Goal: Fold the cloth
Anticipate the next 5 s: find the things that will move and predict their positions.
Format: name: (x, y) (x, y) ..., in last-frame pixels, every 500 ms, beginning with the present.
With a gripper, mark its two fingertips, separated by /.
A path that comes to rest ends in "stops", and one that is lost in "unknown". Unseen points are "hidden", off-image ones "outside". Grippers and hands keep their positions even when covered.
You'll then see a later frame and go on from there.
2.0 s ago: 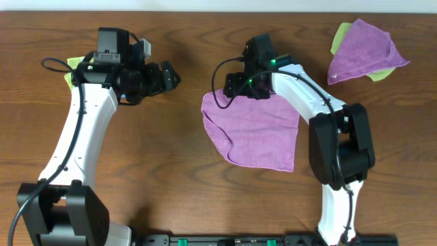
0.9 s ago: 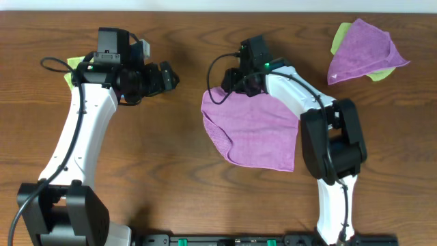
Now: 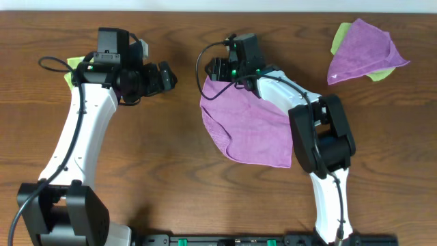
purple cloth: (251, 118) (251, 118) (251, 118) (251, 118) (251, 118) (251, 118) (249, 119) (246, 120) (243, 122) (236, 129) (236, 129)
robot's left gripper: (147, 89)/(175, 79) (146, 96)/(174, 86) (181, 114)/(213, 115) (223, 120)/(253, 126) (208, 139)/(239, 142) (207, 138)/(238, 140) (207, 143)/(229, 145) (215, 143)/(217, 143) (199, 152)/(200, 152) (182, 159)/(193, 158) (186, 150)/(201, 149)
robot's right gripper: (206, 67)/(222, 69) (212, 68)/(235, 73) (277, 77)/(311, 80) (315, 129)/(351, 137) (314, 132)/(349, 140) (314, 129)/(349, 138) (312, 127)/(346, 135) (312, 127)/(346, 135) (312, 128)/(346, 136) (310, 130)/(343, 139) (309, 131)/(342, 139)

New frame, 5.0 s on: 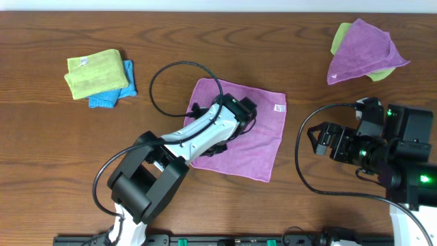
robot's left gripper: (186, 150)/(201, 149) (204, 138)/(212, 137) (204, 135)/(205, 135) (192, 149)/(192, 149) (181, 155)/(182, 155) (168, 142)/(183, 139) (159, 143)/(174, 136) (169, 162)/(183, 153) (171, 162)/(185, 153) (170, 156)/(186, 146) (172, 151)/(187, 142)
robot's right gripper: (309, 131)/(342, 139) (309, 131)/(342, 139) (309, 133)/(341, 142) (308, 138)/(341, 146) (300, 163)/(332, 172) (288, 172)/(316, 182) (278, 170)/(297, 186) (273, 169)/(290, 186) (262, 169)/(279, 186) (253, 165)/(270, 183) (248, 161)/(264, 179)

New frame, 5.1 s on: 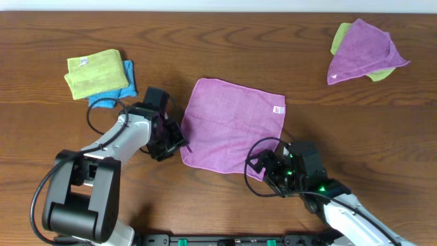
purple cloth: (234, 130) (233, 129) (233, 129) (231, 131) (231, 138) (233, 139) (234, 135) (235, 127) (236, 120) (234, 118) (234, 114)
robot's left gripper: (172, 154)/(186, 145) (177, 152)/(183, 148) (180, 151)/(183, 149) (180, 157)/(181, 157) (180, 166)/(181, 166) (183, 172)/(183, 172) (185, 161)/(186, 161) (190, 145)/(190, 144) (189, 125)/(190, 125) (187, 109)/(188, 109) (191, 94)/(192, 93)
robot's right gripper: (248, 162)/(264, 179) (252, 166)/(264, 178) (261, 172)/(262, 174) (262, 173)/(262, 173) (268, 182)/(268, 182) (271, 181)/(271, 181) (274, 167)/(274, 167) (276, 158)/(276, 158) (282, 137)/(282, 137) (277, 124)/(277, 124) (276, 114)/(276, 114)

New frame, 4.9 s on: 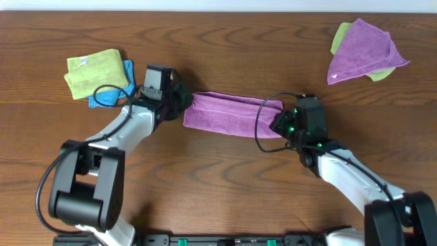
robot's left gripper: (191, 97)/(191, 96) (194, 91)/(194, 91) (196, 93)/(197, 92) (190, 96)/(202, 86) (180, 103)/(202, 86) (190, 95)/(191, 94) (197, 94)/(197, 94) (197, 101)/(197, 100) (198, 103)/(199, 102) (198, 108)/(199, 107) (198, 108)/(199, 108)
robot's right gripper: (277, 116)/(277, 116) (276, 112)/(276, 112) (279, 110)/(279, 110) (270, 101)/(288, 111) (265, 102)/(290, 114) (272, 110)/(296, 126) (270, 122)/(291, 142) (268, 129)/(288, 151) (265, 127)/(285, 149) (262, 122)/(281, 143) (264, 117)/(278, 133)

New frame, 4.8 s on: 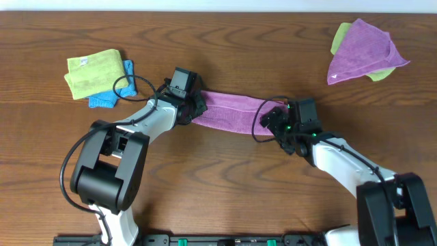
purple cloth: (236, 113) (236, 113) (235, 113) (234, 112) (229, 113) (225, 113) (220, 113) (213, 112) (208, 112) stops
robot's left gripper: (198, 108)/(199, 108) (198, 110)/(198, 110) (197, 113)/(198, 113) (197, 114)/(198, 114) (197, 114)/(198, 114) (198, 113)/(199, 113) (199, 115)/(200, 115) (186, 101)/(186, 101) (165, 96)/(166, 96) stops
robot's right gripper: (262, 118)/(279, 136) (269, 118)/(278, 129) (277, 122)/(277, 122) (273, 113)/(273, 113) (252, 110)/(252, 110) (241, 111)/(241, 111) (232, 106)/(232, 106) (215, 107)/(215, 107) (201, 106)/(201, 106) (189, 110)/(194, 111) (173, 111)/(199, 112)

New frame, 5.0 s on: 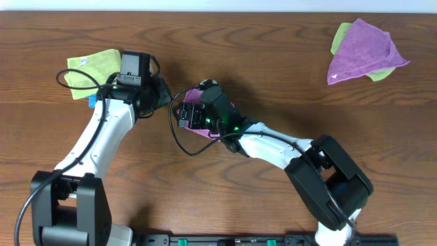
purple cloth: (206, 113) (206, 113) (206, 113) (206, 113) (206, 113) (206, 113) (208, 110) (211, 108) (214, 106) (185, 87) (156, 69)
robot's left gripper: (162, 96)/(163, 96) (149, 95)/(167, 87) (145, 101)/(172, 85) (154, 114)/(179, 96) (162, 132)/(184, 113) (172, 130)/(190, 110) (181, 129)/(197, 108) (191, 120)/(194, 116) (197, 103)/(197, 103) (175, 58)/(175, 58) (134, 48)/(135, 47)
robot's right gripper: (173, 111)/(199, 112) (216, 92)/(247, 90) (276, 135)/(315, 133) (300, 170)/(334, 172) stops

